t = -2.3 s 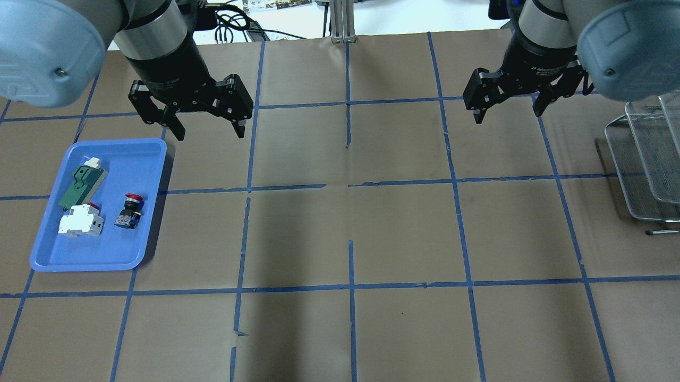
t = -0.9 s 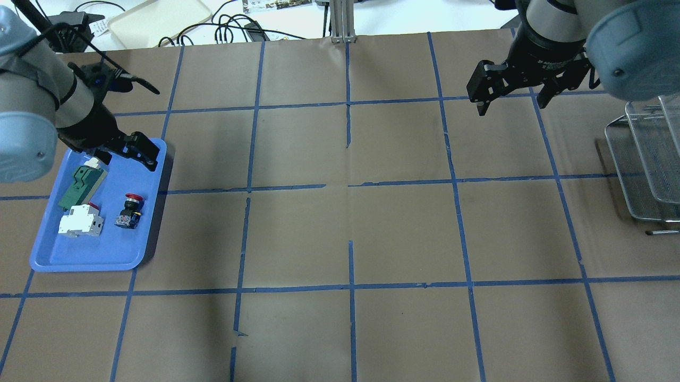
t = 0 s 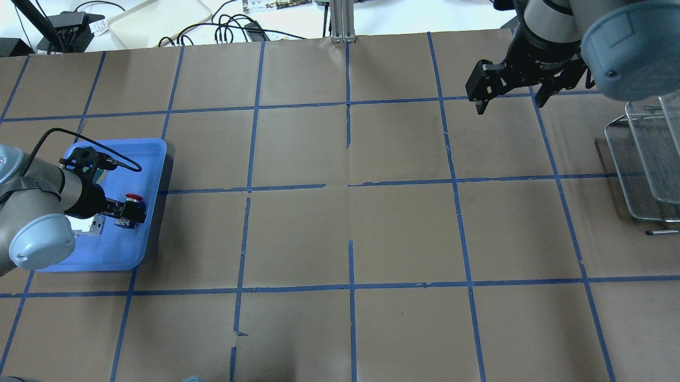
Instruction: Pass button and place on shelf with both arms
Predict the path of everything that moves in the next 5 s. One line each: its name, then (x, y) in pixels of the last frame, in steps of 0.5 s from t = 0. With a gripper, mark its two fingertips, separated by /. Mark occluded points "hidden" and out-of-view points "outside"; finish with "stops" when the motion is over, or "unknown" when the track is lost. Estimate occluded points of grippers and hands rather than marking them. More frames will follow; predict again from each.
red-capped push button: (130, 210) (130, 210) (130, 210) (130, 210) (129, 210) (128, 208) (122, 187) (125, 148) (183, 123) (240, 118) (278, 121)
robot's left gripper: (111, 211)/(144, 219) (113, 215)/(145, 222) (112, 216)/(142, 221) (116, 217)/(141, 222) (124, 220)/(141, 223) (125, 221)/(139, 223) (113, 201)/(127, 204) (114, 161)/(127, 168) (168, 133)/(178, 145) (239, 123)/(242, 139) (274, 125)/(275, 141)
robot's right gripper: (482, 110)/(536, 103) (480, 109)/(534, 103) (475, 113)/(528, 107) (473, 115)/(526, 108) (473, 115)/(526, 108) (469, 116)/(521, 110) (468, 115)/(520, 109) (467, 113)/(518, 108) (465, 115)/(516, 109) (456, 132)/(504, 116) (458, 161)/(482, 122)

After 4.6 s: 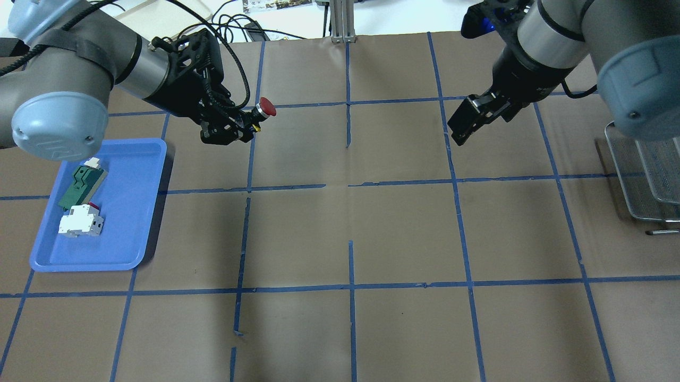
red-capped push button: (253, 117) (285, 122) (311, 130) (325, 137) (329, 138) stops
robot's left gripper: (248, 122)/(251, 138) (280, 126)/(282, 144) (304, 133)/(304, 152) (319, 137)/(317, 157) (324, 137)/(321, 158) (324, 137)/(321, 158) (324, 138)/(321, 158) (324, 137)/(321, 158) (323, 137)/(321, 157) (321, 136)/(320, 157) (315, 122)/(315, 165)
robot's right gripper: (458, 140)/(501, 119) (450, 165)/(470, 124) (396, 170)/(407, 124) (358, 155)/(364, 106) (351, 148)/(357, 101) (348, 154)/(354, 109) (331, 165)/(338, 120) (326, 162)/(331, 127) (325, 156)/(328, 134) stops

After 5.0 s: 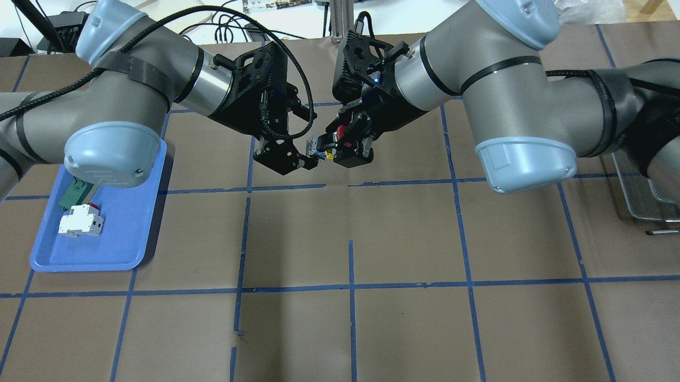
red-capped push button: (328, 141) (346, 135) hidden hidden hidden hidden hidden hidden hidden hidden hidden
robot's left gripper: (315, 122)/(315, 165) (312, 121)/(314, 164) (296, 121)/(305, 159) (263, 123)/(282, 156) (248, 125)/(271, 157) (209, 132)/(246, 156) (187, 139)/(237, 146) (167, 141)/(220, 149) stops
robot's right gripper: (327, 152)/(329, 135) (355, 142)/(358, 125) (476, 119)/(482, 104) (611, 111)/(617, 95) outside outside outside outside (644, 111)/(667, 73) (485, 110)/(528, 85) (477, 104)/(534, 102)

